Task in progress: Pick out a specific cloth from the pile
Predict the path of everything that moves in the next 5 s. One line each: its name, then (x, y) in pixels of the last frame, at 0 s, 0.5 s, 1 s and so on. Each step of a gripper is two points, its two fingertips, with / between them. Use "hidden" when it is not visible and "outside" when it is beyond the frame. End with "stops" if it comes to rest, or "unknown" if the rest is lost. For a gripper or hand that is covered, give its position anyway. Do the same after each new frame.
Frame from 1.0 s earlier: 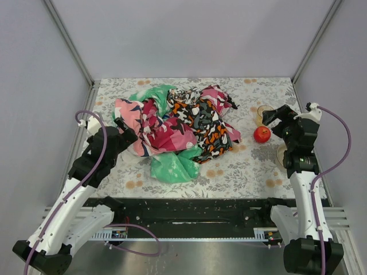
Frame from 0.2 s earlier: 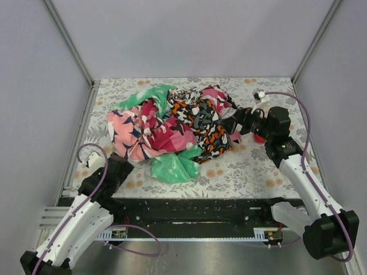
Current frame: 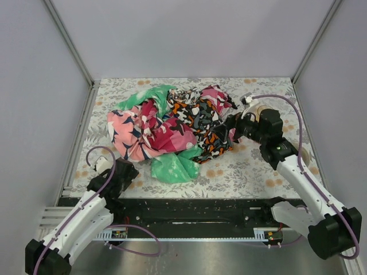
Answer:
white cloth: hidden hidden hidden hidden (153, 136) (156, 134) (149, 124) (119, 95) (109, 111) (112, 134) (106, 147)
pink and navy patterned cloth: (131, 133) (130, 132) (128, 130) (141, 111) (171, 85) (189, 84) (190, 84) (190, 84) (189, 85) stops
green tie-dye cloth: (163, 135) (163, 133) (161, 130) (165, 126) (172, 122) (176, 118) (177, 118) (178, 118) (174, 118) stops
magenta camouflage cloth: (185, 124) (185, 123) (186, 121) (195, 117) (212, 113) (215, 112) (215, 112) (215, 112) (215, 112) (217, 110) (218, 109)
orange and black camouflage cloth: (202, 123) (202, 123) (201, 122) (204, 127) (212, 139) (213, 139) stops
blue patterned cloth: (165, 117) (165, 117) (165, 116) hidden (136, 119) (136, 115) (138, 118) (145, 123) (148, 122) (145, 121) (144, 122)
left gripper: (123, 161)/(138, 173) (127, 156)/(141, 167) (125, 155)/(139, 166) (128, 145)/(143, 158) (140, 133)/(152, 145) (151, 122)/(161, 135) (144, 111)/(148, 121) (100, 82)/(104, 92) (88, 90)/(95, 106) (93, 123)/(99, 131) (94, 131)/(99, 140)
right gripper: (213, 130)/(225, 142) (178, 142)/(189, 148) (148, 141)/(155, 135) (160, 119)/(165, 118) (192, 93)/(194, 100) (209, 95)/(207, 103) (210, 96)/(208, 104) (211, 96)/(208, 104) (213, 96)/(211, 105) (223, 88)/(221, 109) (241, 104)/(237, 122)

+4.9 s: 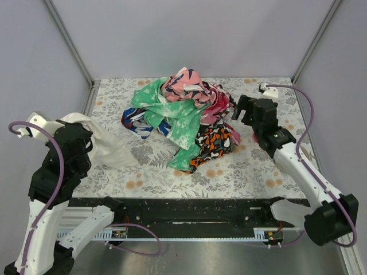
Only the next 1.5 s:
white cloth: (102, 144) (119, 160) (118, 167) (117, 166)
left gripper: (85, 128)/(91, 137) (127, 141)/(129, 150) (131, 140)/(134, 152) (78, 129)/(106, 129)
right gripper: (240, 97)/(233, 119) (241, 128)/(252, 133) (243, 129)/(253, 135) (246, 131)/(257, 138)

